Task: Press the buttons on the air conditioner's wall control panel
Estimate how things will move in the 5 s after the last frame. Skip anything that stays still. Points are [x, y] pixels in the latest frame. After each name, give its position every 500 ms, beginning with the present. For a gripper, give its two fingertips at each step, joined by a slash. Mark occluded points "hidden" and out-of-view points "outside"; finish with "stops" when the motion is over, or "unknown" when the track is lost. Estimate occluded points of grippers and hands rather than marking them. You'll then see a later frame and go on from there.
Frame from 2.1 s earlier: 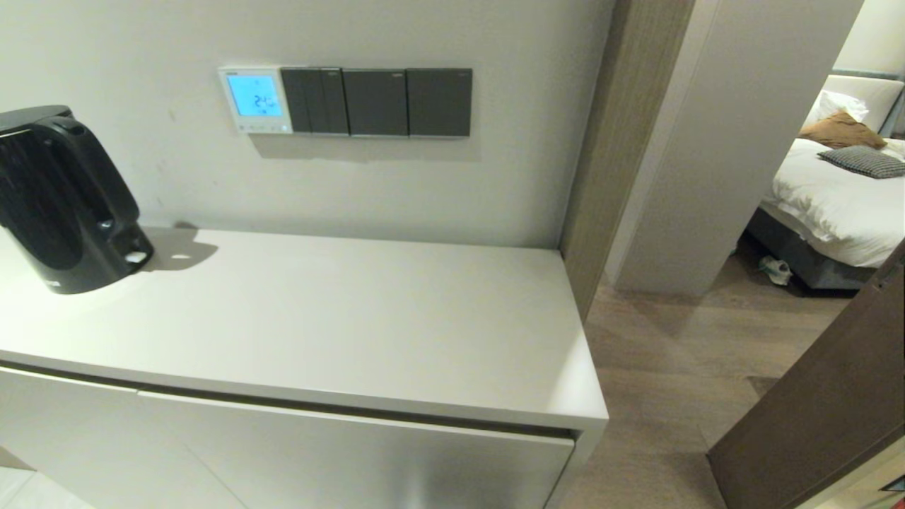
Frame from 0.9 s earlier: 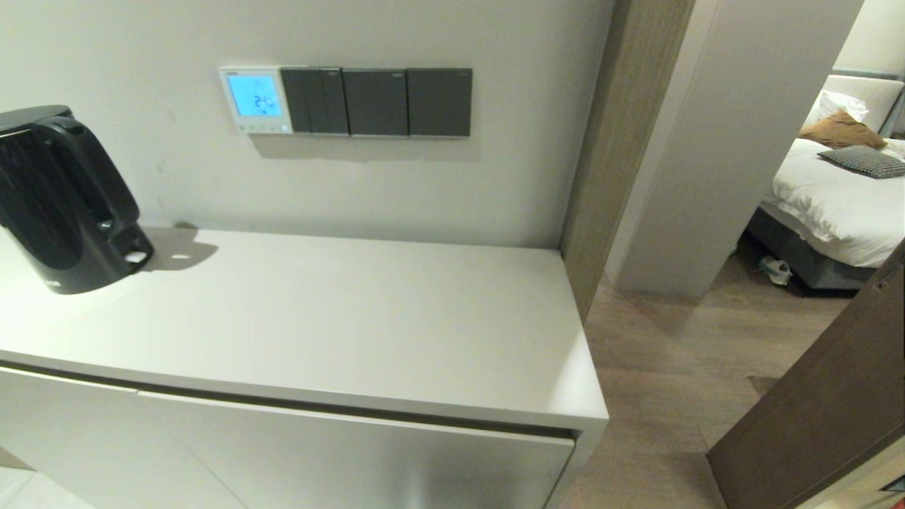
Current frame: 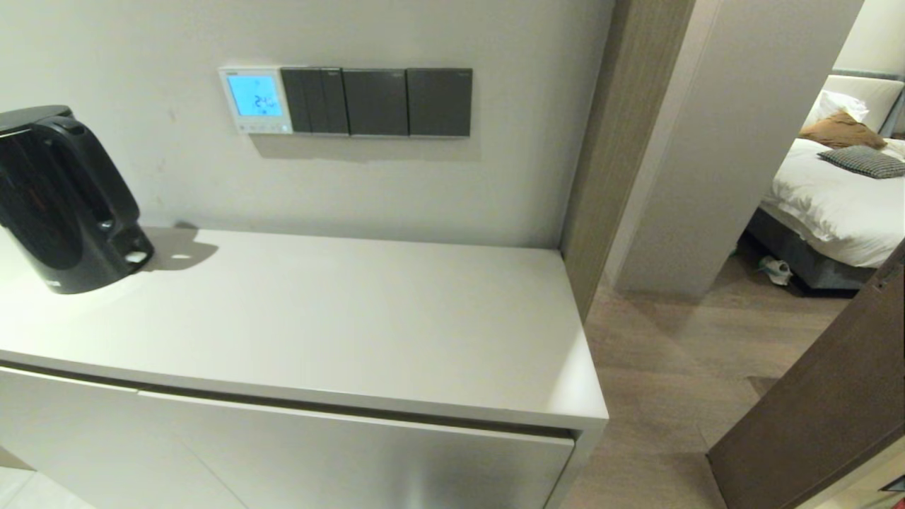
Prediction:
robot's left gripper: outside [57, 229]/[59, 229] [193, 140]/[194, 140] [265, 120]/[266, 120] [294, 130]/[295, 130] [286, 131]/[287, 131] [276, 128]/[277, 128] [279, 129]/[281, 129] [277, 132]/[279, 132] [276, 134]/[277, 134] [255, 111]/[257, 111]

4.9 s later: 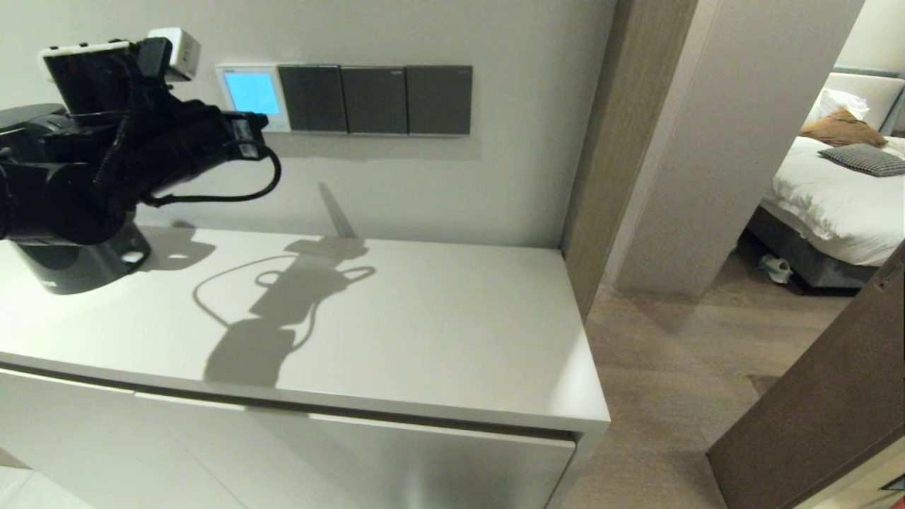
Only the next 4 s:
robot's left gripper: [261, 118]/[262, 118] [180, 58]/[182, 58] outside outside outside [14, 494]/[16, 494] outside outside outside

